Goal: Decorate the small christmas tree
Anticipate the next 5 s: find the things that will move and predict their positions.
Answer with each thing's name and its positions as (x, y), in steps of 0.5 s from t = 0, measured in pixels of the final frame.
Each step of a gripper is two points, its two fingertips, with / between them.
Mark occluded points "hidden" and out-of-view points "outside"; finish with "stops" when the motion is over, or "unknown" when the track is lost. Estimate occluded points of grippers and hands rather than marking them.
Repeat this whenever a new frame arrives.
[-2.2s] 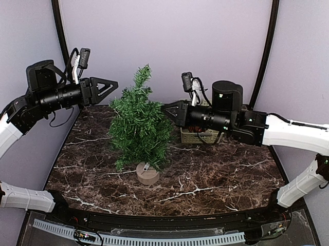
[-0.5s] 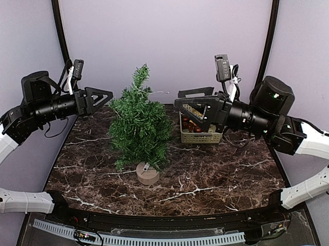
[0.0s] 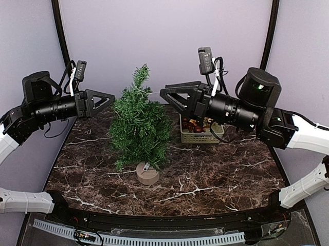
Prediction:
robot's left gripper: (106, 98)/(114, 98) (106, 98)/(114, 98) (107, 98)/(115, 99) (111, 99)/(117, 100) (111, 100)/(117, 100) (111, 99)/(117, 100) (110, 99)/(116, 100) (110, 98)/(116, 99) (99, 98)/(108, 97) (93, 141)/(104, 135) (107, 173)/(115, 167)
robot's right gripper: (161, 92)/(166, 89) (164, 91)/(164, 91) (161, 92)/(162, 91) (156, 95)/(156, 95) (149, 87)/(149, 87) (145, 79)/(145, 79) (142, 88)/(142, 87) (144, 100)/(145, 99) (155, 106)/(162, 97) (187, 119)/(197, 119) (174, 156)/(184, 160)

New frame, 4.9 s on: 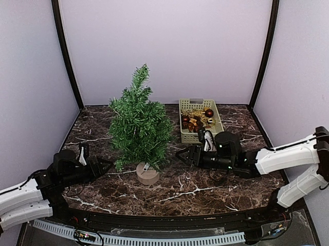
small green christmas tree: (140, 127) (140, 127) (140, 127) (147, 126) (155, 126) stops
thin wire string lights: (139, 121) (139, 121) (139, 121) (145, 121) (151, 120) stops
small white light switch box: (147, 167) (147, 167) (147, 167) (155, 165) (164, 163) stops
robot's left gripper: (105, 170)/(113, 164) (121, 175)/(129, 170) (135, 169)/(141, 164) (145, 170)/(149, 167) (139, 171)/(144, 167) (129, 168)/(138, 164) (125, 168)/(133, 163) (123, 168)/(131, 163) (120, 170)/(129, 165) stops
robot's right gripper: (176, 154)/(187, 158) (158, 164)/(166, 169) (154, 167)/(159, 169) (157, 157)/(161, 159) (174, 154)/(181, 156) (173, 171)/(174, 167) (164, 168)/(165, 162) (161, 166)/(160, 162) stops

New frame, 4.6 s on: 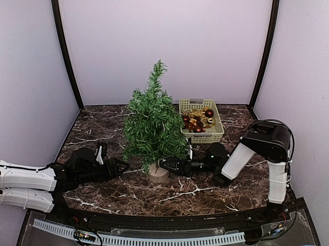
small white light switch box: (163, 162) (164, 162) (165, 162) (166, 163) (166, 163) (166, 163) (166, 161) (169, 156) (171, 152) stops
robot's left gripper: (120, 169)/(129, 165) (120, 170)/(128, 165) (120, 169)/(128, 165) (122, 169)/(131, 165) (132, 170)/(141, 166) (141, 170)/(148, 167) (147, 170)/(151, 168) (148, 167)/(152, 165) (133, 161)/(142, 157) (102, 136)/(112, 130) (87, 122)/(97, 118)
robot's right gripper: (161, 165)/(160, 163) (161, 166)/(160, 163) (161, 166)/(160, 163) (175, 172)/(176, 170) (182, 168)/(185, 169) (172, 165)/(178, 168) (165, 165)/(170, 166) (163, 157)/(167, 158) (176, 152)/(183, 154) (206, 116)/(218, 118) (202, 120)/(212, 119)

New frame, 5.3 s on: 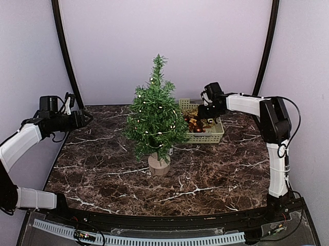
gold star tree topper: (196, 114) (196, 114) (195, 114) (194, 114) (194, 114) (196, 115) (196, 115) (195, 114) (195, 112) (193, 111) (194, 99)
robot's right gripper: (199, 116)/(207, 115) (197, 111)/(204, 112) (195, 114)/(203, 114) (196, 115)/(201, 115) (197, 113)/(197, 113) (197, 107)/(202, 108) (198, 110)/(203, 111) (198, 114)/(204, 115) (196, 113)/(200, 114) (196, 113)/(196, 113) (198, 101)/(198, 101)

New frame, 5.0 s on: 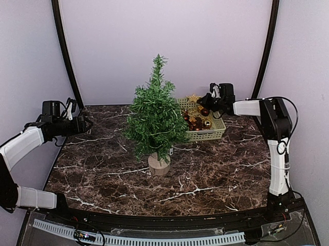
gold star tree topper: (194, 99) (204, 92) (212, 76) (198, 62) (175, 55) (167, 59) (161, 70) (168, 120) (170, 139) (171, 147) (194, 64)
robot's left gripper: (82, 126)/(93, 124) (83, 122)/(93, 120) (102, 104)/(109, 102) (147, 75)/(156, 73) (162, 69)/(170, 67) (164, 68)/(166, 67) (152, 75)/(152, 75) (155, 124)/(155, 125) (160, 147)/(160, 148) (161, 149)/(161, 151) (136, 85)/(142, 87)
robot's right gripper: (198, 101)/(198, 101) (209, 96)/(210, 96) (222, 83)/(223, 83) (208, 70)/(208, 70) (186, 67)/(186, 67) (181, 69)/(181, 69) (188, 88)/(194, 81) (184, 111)/(186, 103) (183, 133)/(180, 130) (175, 144)/(175, 143) (201, 62)/(201, 62)

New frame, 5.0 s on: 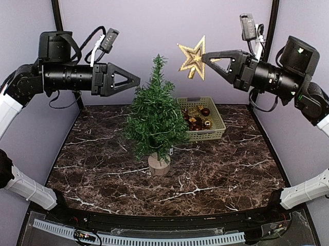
gold star tree topper: (196, 58) (182, 33) (172, 29) (167, 36) (164, 39) (165, 41) (165, 45) (165, 47) stops
robot's left gripper: (134, 79)/(139, 81) (144, 63)/(153, 64) (155, 66)/(161, 67) (158, 66)/(162, 66) (159, 66)/(161, 66) (160, 66)/(161, 66) (160, 66)/(161, 66) (160, 69)/(160, 69) (155, 68)/(161, 69) (157, 76)/(163, 79) (164, 81)/(166, 82)
robot's right gripper: (202, 57)/(202, 57) (186, 31)/(187, 31) (178, 28)/(178, 28) (173, 35)/(173, 35) (170, 38)/(170, 39) (171, 40)/(171, 40) (171, 43)/(171, 43) (171, 51)/(171, 51) (172, 50)/(172, 50) (173, 44)/(173, 44) (173, 48)/(173, 48)

